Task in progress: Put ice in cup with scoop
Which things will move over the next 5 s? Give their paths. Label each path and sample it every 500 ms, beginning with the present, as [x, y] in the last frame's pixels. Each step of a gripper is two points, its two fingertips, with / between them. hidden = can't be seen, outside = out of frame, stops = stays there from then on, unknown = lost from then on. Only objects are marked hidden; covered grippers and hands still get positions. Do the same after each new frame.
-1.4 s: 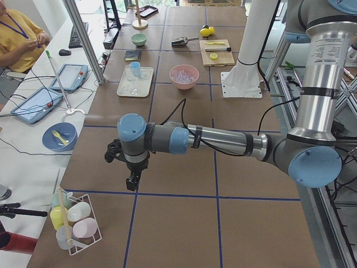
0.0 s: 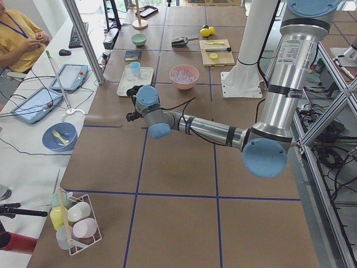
robot's left gripper: [133, 119]/[149, 113] [157, 102]/[172, 99] [173, 93]/[186, 91] [177, 90]/[190, 89] stops
robot's right gripper: [172, 6]/[171, 1] [172, 7]/[171, 3] [173, 10]/[171, 5] [176, 12]/[173, 8] [179, 17]/[177, 12] [184, 27]/[183, 22] [193, 38]/[192, 32] [195, 43]/[195, 37] [196, 42]/[196, 40] stops

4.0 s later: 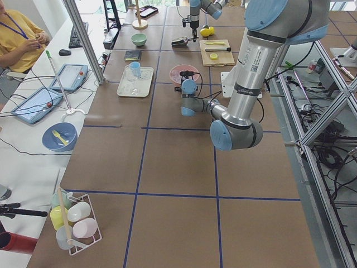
metal scoop: [182, 41] [182, 41] [181, 41] [180, 41] [182, 43] [184, 45] [187, 49] [189, 53] [190, 58] [191, 63] [190, 66]
robot's right gripper: [196, 42]/[196, 40] [196, 42]/[196, 40] [197, 42]/[196, 40] [192, 39]/[191, 38] [192, 37]/[190, 36] [195, 38]/[193, 37] [201, 41]/[199, 39] [204, 43]/[202, 41] [204, 47]/[202, 45] [205, 50]/[203, 48] [204, 54]/[202, 52]

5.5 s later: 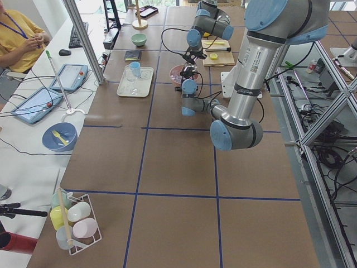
metal scoop: [189, 69] [189, 68] [189, 68] [189, 67] [189, 68] [187, 64] [179, 60] [168, 56] [158, 52] [150, 52] [146, 51]
robot's right gripper: [202, 57]/[200, 56] [201, 60]/[199, 59] [200, 62]/[198, 61] [201, 61]/[199, 59] [199, 63]/[197, 62] [200, 61]/[198, 60] [198, 57]/[196, 56] [185, 53]/[184, 52] [170, 51]/[169, 49] [164, 47]/[162, 46] [163, 43]/[162, 41]

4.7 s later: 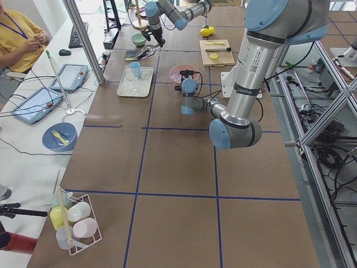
metal scoop: [147, 51] [146, 50] [144, 49] [143, 49] [142, 49] [142, 48] [141, 48] [150, 40] [161, 33] [171, 35] [178, 40]
robot's right gripper: [164, 46]/[162, 44] [162, 42]/[160, 41] [160, 40]/[158, 39] [159, 38]/[157, 37] [158, 38]/[156, 37] [158, 38]/[156, 36] [158, 37]/[157, 35] [164, 34]/[164, 32] [178, 32]/[179, 30] [187, 38]/[187, 36] [194, 42]/[194, 41]

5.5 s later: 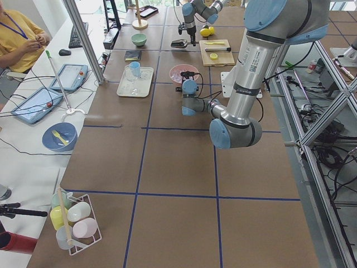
robot's left gripper: [180, 89]/[192, 89] [180, 89]/[192, 89] [180, 89]/[192, 89] [180, 90]/[192, 89] [180, 90]/[192, 89] [177, 89]/[190, 89] [156, 91]/[170, 90] [133, 104]/[146, 101] [110, 128]/[125, 120] [120, 167]/[129, 151] [148, 197]/[154, 177]
robot's right gripper: [196, 46]/[197, 44] [196, 47]/[196, 43] [192, 46]/[192, 40] [180, 34]/[180, 28] [179, 16]/[177, 11] [186, 5]/[184, 0] stops

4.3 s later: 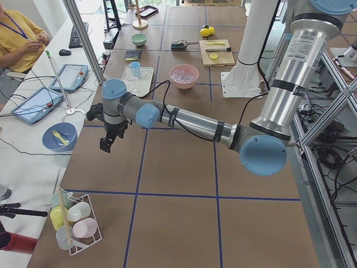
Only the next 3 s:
robot's left gripper: [108, 149]/[120, 137] [139, 188]/[145, 169] [150, 200]/[155, 180] stops

